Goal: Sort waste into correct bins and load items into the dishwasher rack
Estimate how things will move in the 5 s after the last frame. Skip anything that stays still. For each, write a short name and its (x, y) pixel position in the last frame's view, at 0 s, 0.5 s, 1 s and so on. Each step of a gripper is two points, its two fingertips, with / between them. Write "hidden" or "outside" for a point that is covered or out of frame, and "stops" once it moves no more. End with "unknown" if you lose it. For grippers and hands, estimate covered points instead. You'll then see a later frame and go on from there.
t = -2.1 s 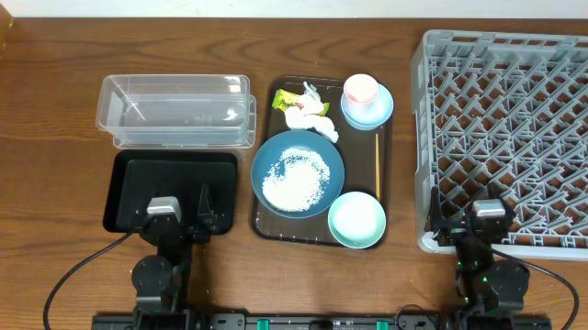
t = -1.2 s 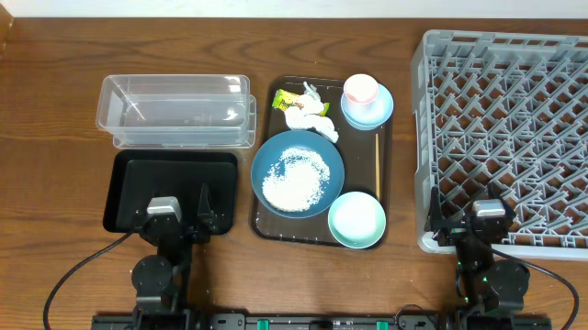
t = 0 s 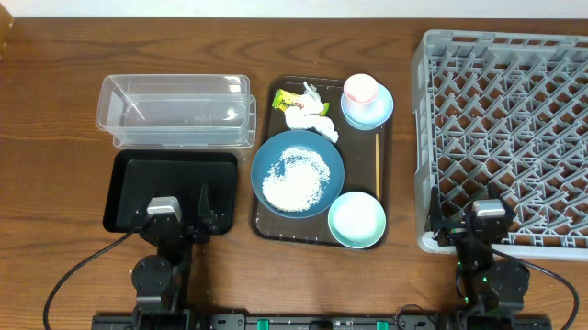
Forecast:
robot's left gripper: (159, 191)/(204, 186) (159, 190)/(204, 186) (223, 197)/(244, 198) (238, 204)/(254, 206) (234, 206)/(263, 193) (256, 158)/(303, 156) (296, 147)/(341, 150) (311, 151)/(353, 158) (316, 151)/(359, 152) (316, 158)/(357, 155) (317, 166)/(354, 163)

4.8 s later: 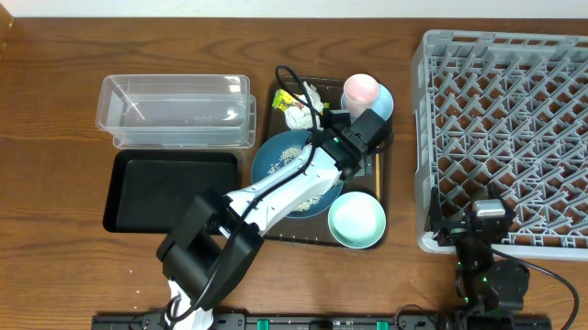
dark blue plate: (298, 174) (298, 174) (298, 174) (295, 175) (294, 175) (296, 174) (282, 181) (256, 169) (211, 158) (214, 157) (217, 161)
white rice: (296, 181) (296, 181) (296, 181) (294, 181) (291, 181) (290, 180) (276, 188) (247, 180) (212, 176) stops
robot's left gripper: (316, 161)/(356, 157) (318, 171)/(354, 168) (326, 171)/(344, 169) (333, 172)/(340, 171) (336, 169)/(337, 169) (340, 163)/(342, 163) (326, 176)/(327, 175) (306, 154)/(307, 154) (251, 130)/(252, 130) (246, 127)/(247, 126) (241, 128)/(242, 128)

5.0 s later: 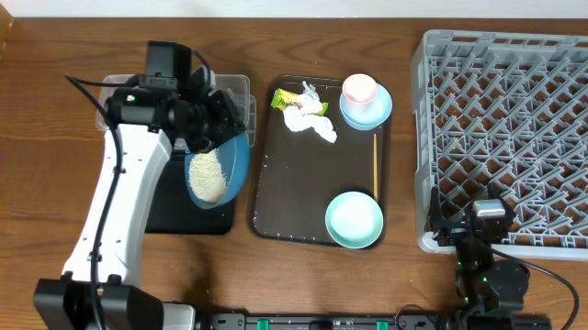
dark blue plate: (217, 161) (215, 166) (204, 166) (199, 165) (193, 167) (189, 168) (190, 172) (194, 178) (224, 172) (260, 162) (297, 152)
white rice: (208, 176) (205, 179) (184, 186) (182, 192) (182, 197) (184, 197) stops
robot's left gripper: (241, 128)/(242, 128) (230, 130)/(230, 130) (210, 135)/(210, 134) (202, 131)/(202, 130) (185, 135)/(185, 134) (181, 140)/(181, 139) (181, 142)/(181, 141) (185, 150)/(185, 150) (212, 159)/(212, 159) (273, 155)/(274, 155) (335, 145)/(336, 145)

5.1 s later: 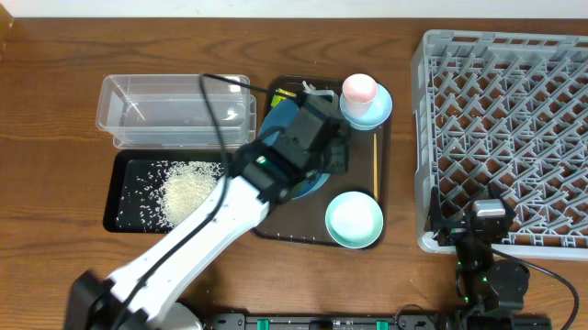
robot's left gripper: (337, 142)/(338, 142) (339, 147)/(340, 147) (342, 154)/(354, 153) (273, 139)/(304, 134) (110, 189)/(150, 156) (103, 191)/(143, 157) stops
robot's right gripper: (435, 188)/(487, 185) (435, 188)/(487, 185) (435, 188)/(487, 185) (435, 188)/(487, 185) (435, 188)/(487, 185) (420, 189)/(469, 178) (416, 218)/(438, 183) (408, 147)/(432, 118) (307, 191)/(352, 171) (309, 237)/(348, 215) (321, 245)/(337, 235)

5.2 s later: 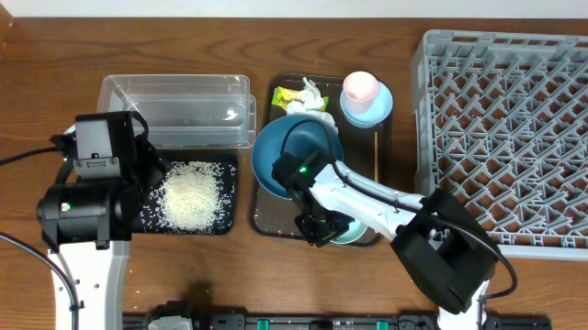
mint green bowl: (342, 216) (344, 214) (344, 214) (343, 214) (340, 215) (336, 215) (369, 198) (401, 181) (455, 158) (541, 126) (559, 127)
robot's right gripper: (324, 242)/(334, 237) (328, 232)/(329, 231) (307, 223)/(325, 214) (317, 228)/(327, 223) (304, 232)/(314, 227) (309, 226)/(316, 223) (318, 227)/(318, 227) (336, 214)/(336, 214) (459, 135)/(459, 135) (534, 116)/(534, 116) (561, 121)/(561, 121)

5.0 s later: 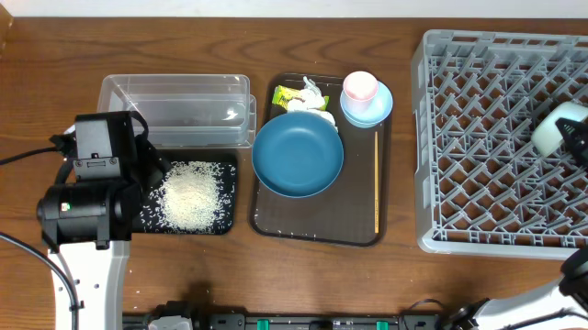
mint green bowl: (559, 127) (558, 132) (562, 138) (563, 140) (563, 140) (563, 142) (564, 150) (564, 154) stops
robot's right gripper: (561, 121)/(561, 121) (570, 128)/(570, 128) (577, 151)/(573, 164) outside outside outside (580, 124)/(580, 124) outside (586, 136)/(586, 136) (586, 147)/(586, 147) (581, 146)/(581, 146)

